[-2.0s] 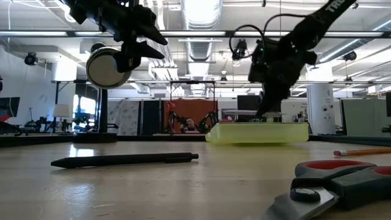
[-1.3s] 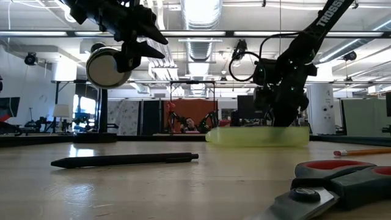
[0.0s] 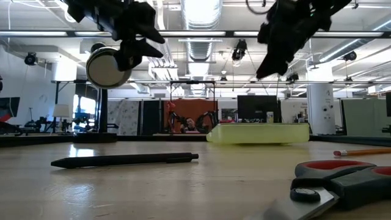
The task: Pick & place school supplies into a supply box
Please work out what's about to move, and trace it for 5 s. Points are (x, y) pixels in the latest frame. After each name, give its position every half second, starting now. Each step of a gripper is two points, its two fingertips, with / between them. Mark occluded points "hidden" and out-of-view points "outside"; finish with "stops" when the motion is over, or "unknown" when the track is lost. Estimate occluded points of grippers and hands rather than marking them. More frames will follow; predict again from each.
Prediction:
robot's left gripper: (161, 52)/(163, 41) (112, 70)/(111, 62) (20, 61)/(1, 55) outside outside outside outside (32, 120)/(32, 120) (9, 104)/(2, 103) (2, 129)/outside outside
robot's right gripper: (257, 75)/(257, 78) (276, 49)/(275, 54) (280, 48)/(278, 52) (281, 44)/(280, 49) (282, 42)/(280, 47) (282, 43)/(281, 47) stops

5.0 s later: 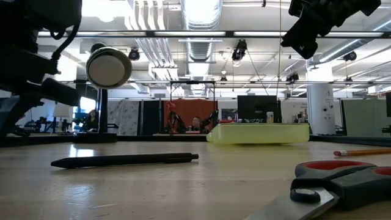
dark pen: hidden (0, 153) (29, 137) (80, 103) (132, 65) (184, 27) (200, 15) (202, 7) (203, 5) (206, 8) (217, 12)
robot's left gripper: outside outside (11, 134)/(9, 134) (93, 112)/(93, 112) (181, 58)/(181, 58) (194, 22)/(194, 21) (202, 10)/(202, 9) (201, 6)/(201, 5) (201, 3)/(201, 1) (204, 7)/(204, 2) (206, 15)/(205, 6)
robot's right gripper: (283, 40)/(282, 44) (283, 40)/(282, 44) (281, 38)/(280, 42) (263, 4)/(262, 9) outside outside outside (216, 6)/(211, 5) (208, 13)/(204, 12) (208, 14)/(207, 14) (226, 23)/(224, 23)

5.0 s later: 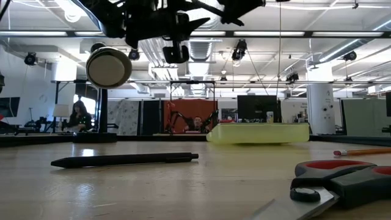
dark pen: (217, 12) (241, 53) (255, 90) (264, 120) hidden hidden hidden hidden hidden hidden hidden
robot's left gripper: (206, 15)/(205, 6) (201, 19)/(200, 10) (177, 34)/(178, 28) (175, 31)/(176, 25) (176, 28)/(177, 22) (176, 27)/(177, 21) (176, 27)/(177, 21) (154, 47)/(153, 42) (117, 53)/(112, 48) (108, 58)/(104, 52) (106, 116)/(105, 112)
robot's right gripper: (226, 23)/(224, 23) (250, 58)/(249, 59) (262, 93)/(261, 94) (268, 127)/(267, 127) (272, 142)/(271, 142) (276, 143)/(274, 143) (271, 124)/(269, 124) (267, 91)/(266, 93) (267, 56)/(266, 60) (282, 22)/(278, 31) (297, 3)/(290, 15)

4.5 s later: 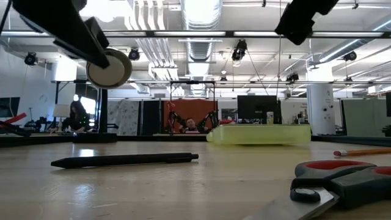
black retractable pen: (125, 160) (127, 160) (129, 161) (135, 153) (158, 117) (182, 81) (205, 47) (226, 23) (229, 18) (231, 14) (233, 9)
robot's left gripper: (108, 58)/(104, 52) (106, 116)/(105, 112) (95, 143)/(93, 142) (81, 166)/(78, 167) (76, 147)/(75, 147) (135, 87)/(135, 87) (178, 43)/(178, 42) (205, 19)/(206, 18) (211, 14)/(211, 13) stops
robot's right gripper: (282, 22)/(278, 31) (297, 3)/(290, 15) (299, 0)/(292, 13) outside/(292, 11) outside outside outside outside (244, 16)/(234, 17) (237, 10)/(231, 10) (243, 10)/(235, 11)

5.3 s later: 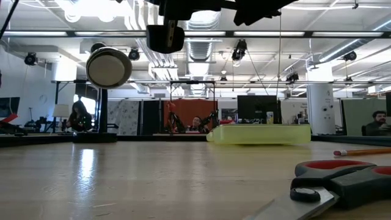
black retractable pen: (235, 6) (235, 11) (235, 15) (244, 37) (260, 69) (271, 100) (268, 118) hidden hidden hidden hidden
robot's left gripper: (215, 4)/(216, 3) (215, 5)/outside (214, 14)/outside (205, 13)/outside outside (172, 3)/outside (171, 0)/outside outside outside stops
robot's right gripper: (245, 24)/(239, 24) (241, 23)/(240, 23) (240, 31)/(239, 31) (237, 37)/(236, 37) (255, 71)/(255, 71) (275, 110)/(275, 111) (262, 128)/(261, 129) (266, 134)/(266, 134) (273, 139)/(272, 140) (273, 139)/(271, 140) (272, 130)/(270, 131)

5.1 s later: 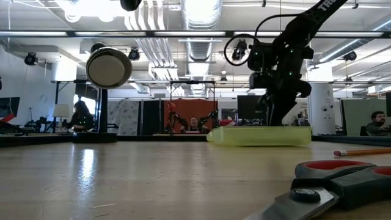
robot's left gripper: outside outside outside outside outside (169, 1)/outside (162, 19)/(162, 15) (160, 23)/(161, 19) stops
robot's right gripper: (271, 128)/(269, 128) (277, 138)/(277, 138) (280, 142)/(280, 142) (274, 128)/(274, 128) (270, 83)/(270, 83) (294, 62)/(294, 62) (310, 85)/(310, 85) (348, 110)/(350, 110) (353, 125)/(363, 126) (354, 133)/(378, 134) (361, 142)/(390, 142)

